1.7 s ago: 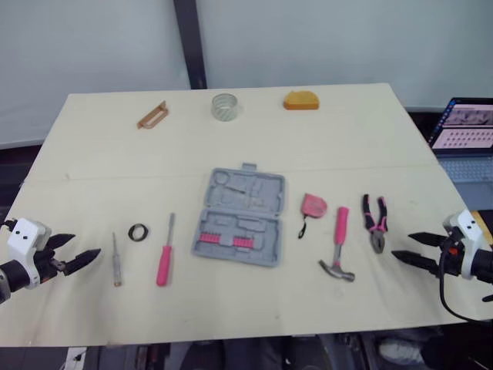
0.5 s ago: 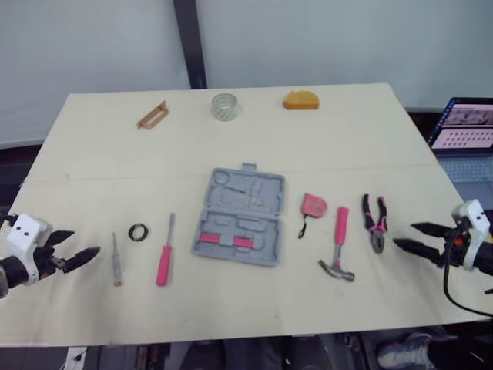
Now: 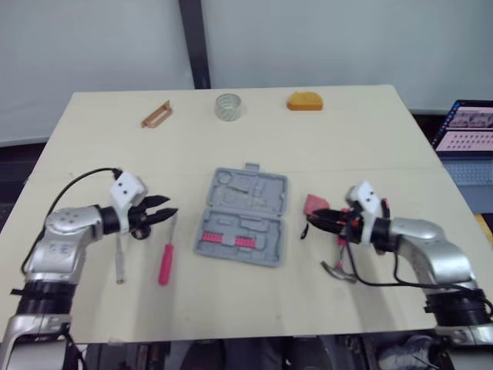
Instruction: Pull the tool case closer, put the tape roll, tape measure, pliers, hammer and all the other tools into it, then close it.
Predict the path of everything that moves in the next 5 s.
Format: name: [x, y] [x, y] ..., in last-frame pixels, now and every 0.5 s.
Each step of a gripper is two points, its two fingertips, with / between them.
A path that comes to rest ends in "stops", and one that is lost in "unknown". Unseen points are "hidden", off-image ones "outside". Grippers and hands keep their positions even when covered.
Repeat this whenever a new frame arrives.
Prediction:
gray tool case: [243, 217] [242, 216] [243, 216] [242, 226] [242, 251] [244, 282] [245, 294] stops
left gripper: [170, 199]/[179, 209] [195, 201]/[199, 205] [206, 203]/[208, 205] [206, 217]/[208, 219] [204, 245]/[206, 247] [201, 277]/[204, 279] [202, 288]/[205, 291] [202, 290]/[204, 292] [198, 291]/[201, 293] [193, 292]/[196, 294] [96, 247]/[119, 263]
right gripper: [312, 212]/[306, 218] [295, 216]/[292, 219] [283, 216]/[281, 218] [279, 223]/[277, 225] [280, 245]/[278, 246] [283, 271]/[281, 273] [285, 285]/[283, 287] [286, 289]/[283, 291] [292, 287]/[289, 289] [299, 284]/[297, 286] [385, 236]/[371, 252]

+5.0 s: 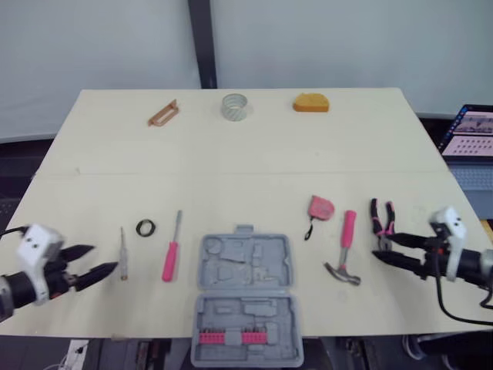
black tape roll: [146, 227] [143, 229] [141, 230] [140, 230] [139, 231] [135, 234] [135, 234] [135, 234] [135, 234] [135, 234] [141, 232]
pink tape measure: [321, 208] [319, 207] [316, 207] hidden [315, 207] stops
left gripper: [96, 247]/[119, 263] [99, 237]/[122, 254] [102, 226]/[125, 246] [136, 224]/[149, 237] [142, 233]/[151, 245] [143, 229]/[153, 241] [141, 230]/[151, 242] [140, 231]/[149, 243] [139, 232]/[147, 244] [139, 234]/[147, 244] [145, 235]/[148, 237]
right gripper: [385, 236]/[371, 252] [366, 224]/[353, 244] [346, 211]/[336, 235] [262, 213]/[258, 247] [235, 210]/[229, 247] [236, 213]/[229, 247] [236, 214]/[229, 249] stops

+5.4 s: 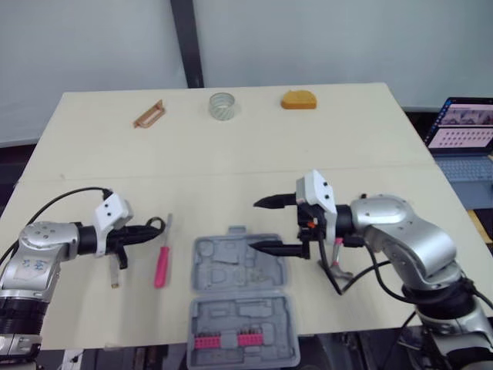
black tape roll: [156, 226] [176, 235] [197, 243] [206, 247] stops
left gripper: [159, 229]/[163, 231] [179, 237]/[182, 240] [199, 246]/[201, 249] [206, 249]/[209, 253] [206, 250]/[209, 253] [209, 247]/[212, 252] [211, 243]/[215, 250] [214, 240]/[219, 249] [216, 241]/[218, 252] [217, 242]/[218, 254] [168, 236]/[179, 250]
right gripper: [253, 205]/[248, 245] [261, 208]/[256, 248] [269, 211]/[264, 251] [273, 212]/[268, 252] [274, 212]/[268, 252] [274, 213]/[268, 253] [273, 214]/[268, 255] [273, 216]/[267, 256] [273, 214]/[267, 254] [273, 214]/[268, 254] [334, 218]/[322, 248]

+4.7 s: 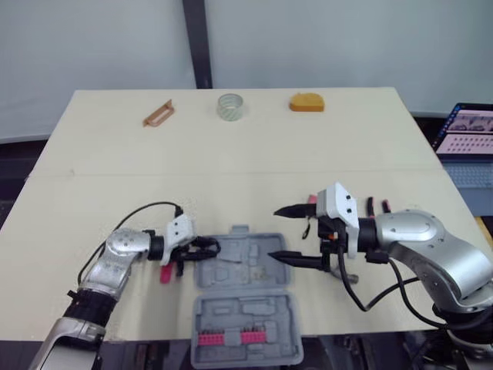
pink tape measure: [318, 207] [316, 206] [316, 206] [317, 207] [317, 207] [317, 206] [315, 206] [314, 206] [312, 207] [307, 219] [300, 242]
left gripper: [216, 241]/[218, 254] [136, 232]/[154, 248] [71, 242]/[100, 254] [72, 244]/[102, 256] [148, 226]/[165, 252] [203, 220]/[212, 254] [223, 223]/[231, 258] [224, 223]/[232, 259] [226, 224]/[233, 259] [228, 230]/[234, 266] [231, 241]/[234, 278]
right gripper: [273, 214]/[267, 254] [376, 221]/[359, 244] [436, 228]/[411, 239] [430, 224]/[406, 233] [362, 220]/[338, 230] [317, 219]/[296, 230] [307, 219]/[291, 230] [305, 220]/[295, 228] [304, 220]/[298, 225] [300, 233]/[298, 236] [297, 258]/[294, 261]

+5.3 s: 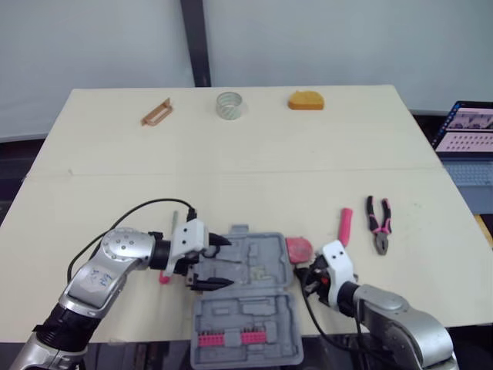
pink tape measure: [299, 250] [306, 266] [308, 273] [310, 281] [311, 287] [311, 287] [311, 287] [308, 281] [298, 250] [274, 242] [268, 246]
left gripper: [232, 244]/[235, 282] [234, 249]/[236, 288] [239, 255]/[238, 297] [244, 261]/[240, 305] [248, 266]/[242, 311] [249, 265]/[244, 309] [251, 263]/[245, 307] [249, 259]/[245, 302] [235, 243]/[237, 284] [222, 236]/[229, 274] [221, 236]/[229, 275]
right gripper: [297, 267]/[294, 271] [314, 285]/[310, 288] [319, 279]/[316, 296] [324, 274]/[322, 304] [326, 269]/[326, 310] [315, 269]/[320, 308] [306, 271]/[314, 306] [302, 266]/[308, 297] [294, 236]/[299, 266] [270, 231]/[275, 257] [265, 235]/[270, 259]

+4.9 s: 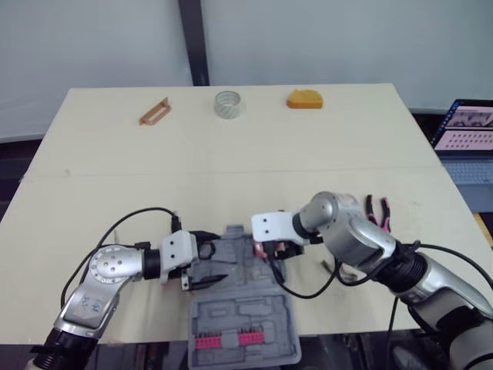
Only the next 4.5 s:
left gripper: [221, 237]/[229, 275] [222, 235]/[230, 273] [223, 236]/[231, 274] [225, 235]/[232, 273] [226, 233]/[233, 271] [225, 233]/[233, 271] [224, 233]/[232, 272] [223, 234]/[231, 272] [172, 233]/[188, 263] [121, 232]/[146, 254]
right gripper: [266, 234]/[270, 259] [263, 237]/[268, 261] [263, 237]/[268, 261] [261, 232]/[266, 264] [258, 227]/[259, 251] [258, 230]/[258, 248] [259, 236]/[258, 249] [259, 241]/[258, 249] [311, 234]/[303, 246] [362, 227]/[347, 243]

